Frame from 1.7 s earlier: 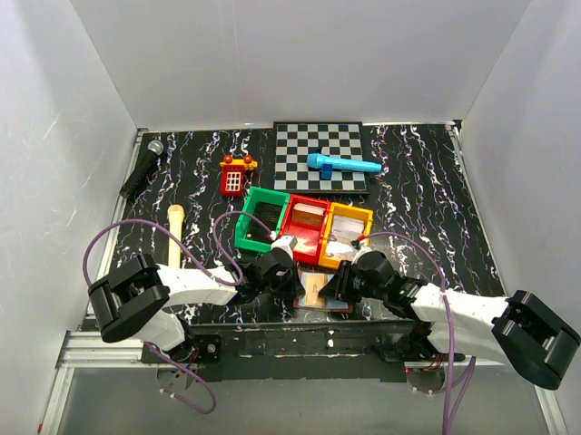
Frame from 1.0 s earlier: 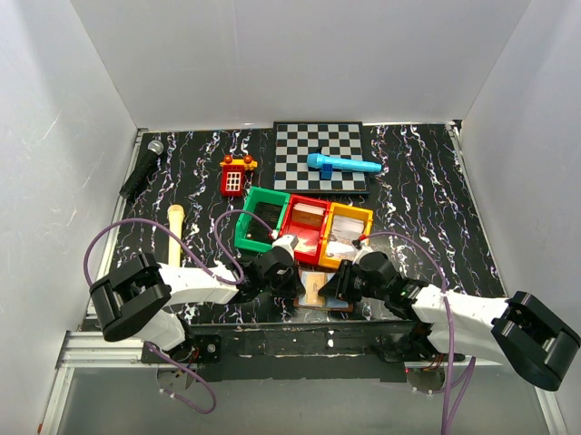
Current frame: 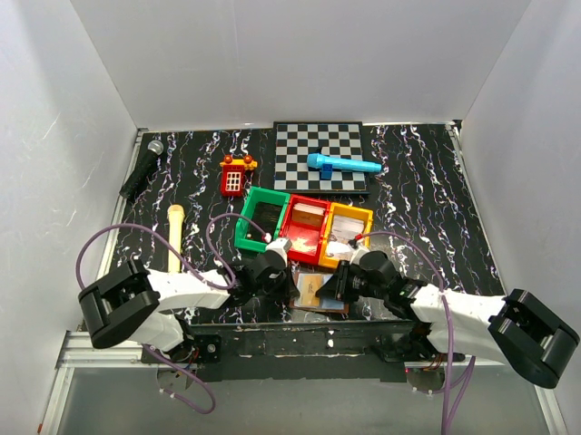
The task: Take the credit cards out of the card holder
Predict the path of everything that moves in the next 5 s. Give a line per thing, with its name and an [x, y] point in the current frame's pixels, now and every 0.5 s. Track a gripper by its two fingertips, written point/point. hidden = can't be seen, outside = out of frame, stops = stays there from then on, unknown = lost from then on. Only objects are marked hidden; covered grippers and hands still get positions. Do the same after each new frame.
robot's left gripper: [300, 294]/[300, 294] [289, 301]/[289, 301] [286, 295]/[288, 296] [294, 293]/[296, 293] [297, 292]/[298, 292] [298, 292]/[299, 292] [299, 292]/[300, 292] stops

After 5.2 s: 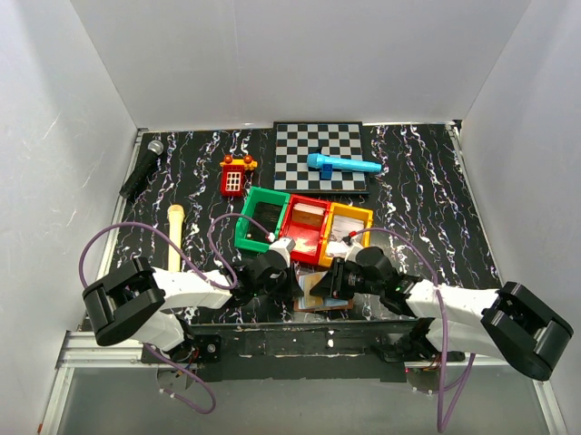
gold credit card: [314, 290] [316, 290] [318, 289] [320, 291] [320, 292] [320, 291] [321, 290] [322, 290] stops
robot's right gripper: [311, 290]/[315, 291] [312, 290]/[316, 291] [314, 290]/[318, 291] [319, 293]/[323, 294] [320, 293]/[325, 294] [322, 292]/[325, 293] [325, 291]/[325, 291] [325, 291]/[328, 291] [326, 288]/[328, 289] stops

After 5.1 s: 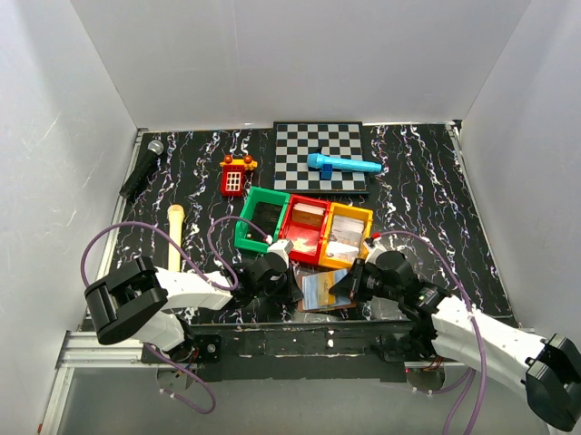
gold credit card: [327, 289] [330, 293] [327, 294] [321, 295] [316, 297] [310, 308] [306, 306] [302, 303] stops
robot's left gripper: [302, 296]/[302, 296] [299, 297]/[299, 297] [294, 297]/[297, 298] [285, 277]/[303, 280] [269, 267]/[281, 281] [297, 290]/[300, 300] [297, 299]/[297, 299] [293, 297]/[293, 297] stops
robot's right gripper: [331, 289]/[332, 289] [335, 293]/[335, 293] [340, 284]/[340, 284] [341, 274]/[341, 274] [324, 286]/[324, 286] [314, 305]/[314, 305] [310, 298]/[320, 285] [312, 283]/[320, 270] [306, 293]/[309, 286] stops

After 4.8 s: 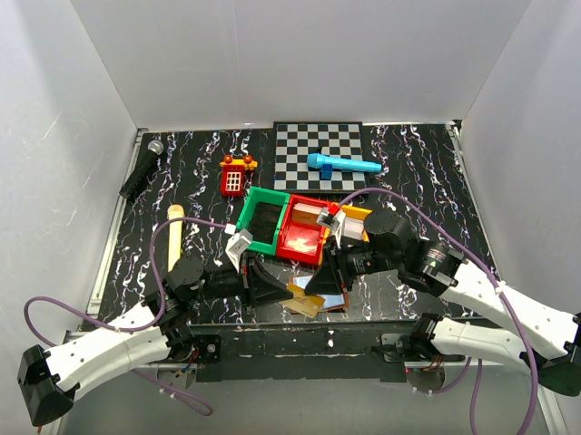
gold credit card: [302, 300] [302, 300] [305, 296] [315, 244] [308, 219] stops
robot's left gripper: [293, 293]/[293, 293] [292, 292]/[292, 292] [286, 284]/[289, 295] [264, 275]/[270, 282] [267, 276]/[273, 282] [267, 276]/[274, 282] [270, 277]/[277, 282] stops
robot's right gripper: [304, 290]/[306, 287] [303, 291]/[304, 290] [309, 284]/[309, 284] [316, 237]/[316, 237] [307, 214]/[307, 214] [300, 214]/[300, 214] [303, 215]/[303, 215] [306, 220]/[306, 220] stops

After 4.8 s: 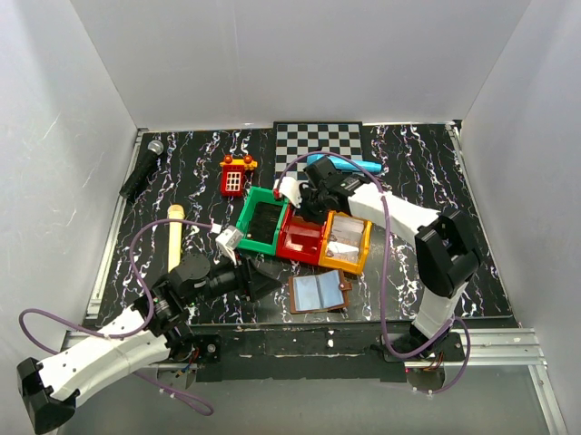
gold credit card: [306, 218] [306, 218] [305, 218] [305, 216] [305, 216] [306, 215] [307, 214] [307, 212] [308, 211] stops
robot's right gripper: [306, 219]/[306, 219] [304, 219]/[304, 219] [303, 219]/[303, 219] [304, 218]/[304, 218] [305, 217]/[305, 217] [305, 216]/[305, 215] [305, 216]/[306, 211] [306, 212]/[308, 207] [311, 202]/[314, 197] [314, 193]/[317, 187] [320, 174]/[331, 166]

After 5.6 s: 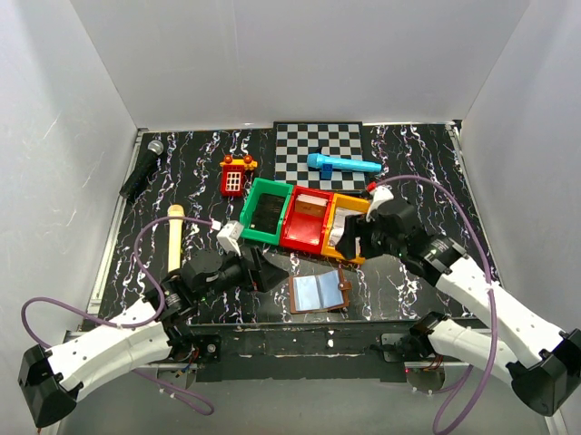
brown card holder: [320, 293] [320, 293] [320, 293] [320, 290] [310, 291] [307, 291] stops
robot's left gripper: [269, 270]/[287, 273] [275, 290]/[291, 289] [274, 292]/[290, 290] [272, 292]/[289, 291] [270, 292]/[287, 292] [292, 280]/[302, 280] [303, 286]/[307, 287] [303, 295]/[305, 295] stops
robot's right gripper: [337, 246]/[360, 241] [342, 283]/[361, 281] [343, 294]/[363, 290] [344, 286]/[364, 284] [333, 302]/[342, 301] [328, 301]/[344, 299] [332, 298]/[349, 296] [329, 291]/[347, 289] [324, 286]/[345, 283] [316, 284]/[338, 278] [328, 280]/[345, 275]

